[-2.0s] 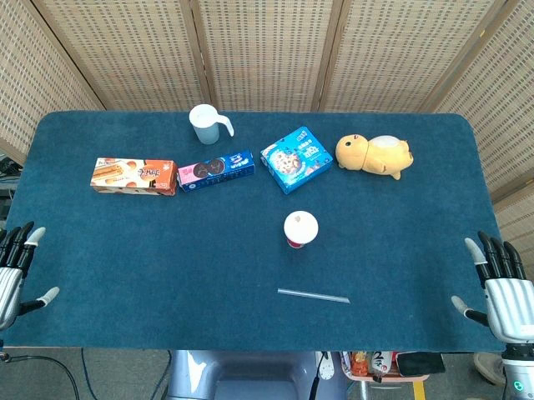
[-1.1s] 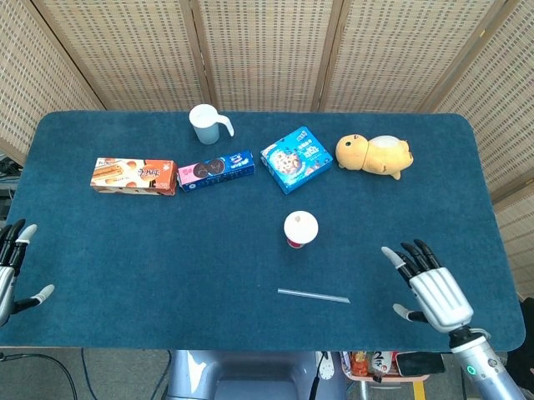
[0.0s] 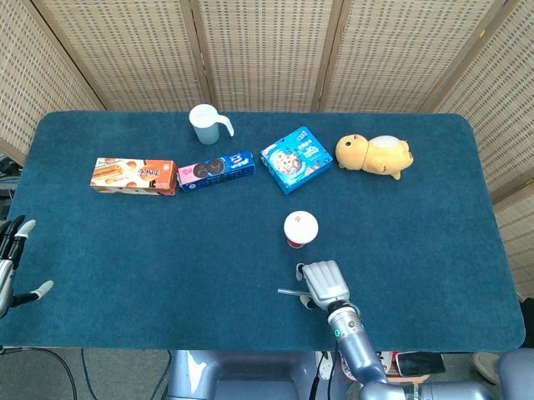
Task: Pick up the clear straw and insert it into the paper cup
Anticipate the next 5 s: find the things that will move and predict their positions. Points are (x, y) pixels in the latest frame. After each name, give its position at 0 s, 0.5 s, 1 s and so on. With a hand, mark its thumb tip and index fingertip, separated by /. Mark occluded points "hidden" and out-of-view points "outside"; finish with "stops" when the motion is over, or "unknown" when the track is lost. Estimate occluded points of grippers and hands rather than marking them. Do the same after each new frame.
clear straw: (314, 296) (314, 296) (314, 296) (314, 296) (313, 297) (312, 277) (339, 233) (322, 203) (289, 193) (279, 193) (280, 195)
right robot hand: (302, 297)/(299, 277) (299, 299)/(296, 284) (296, 299)/(294, 287) (296, 299)/(294, 288) (295, 299)/(293, 292) (295, 282)/(295, 274) (323, 231)/(325, 224) (312, 198)/(315, 192) (279, 185)/(284, 178) (269, 188)/(274, 180) (269, 189)/(274, 181)

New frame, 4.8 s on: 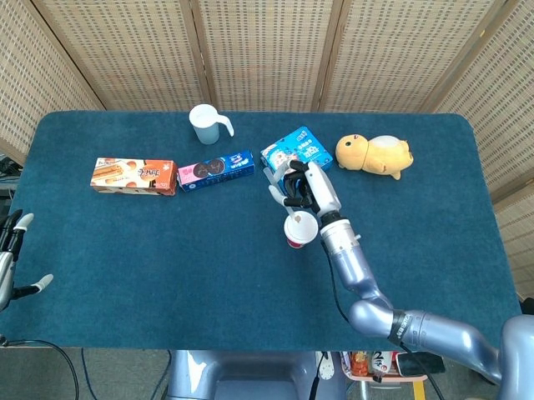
clear straw: (280, 193) (279, 197) (280, 199) (284, 201) (287, 206) (291, 213) (295, 220) stops
right robot hand: (270, 187)/(275, 179) (268, 192)/(272, 183) (270, 194)/(274, 186) (273, 194)/(277, 188) (277, 200)/(281, 193) (282, 208)/(285, 201) (283, 218)/(288, 207) (284, 222)/(290, 211) (287, 221)/(292, 204) (303, 220)/(302, 194) (355, 237)/(348, 195)

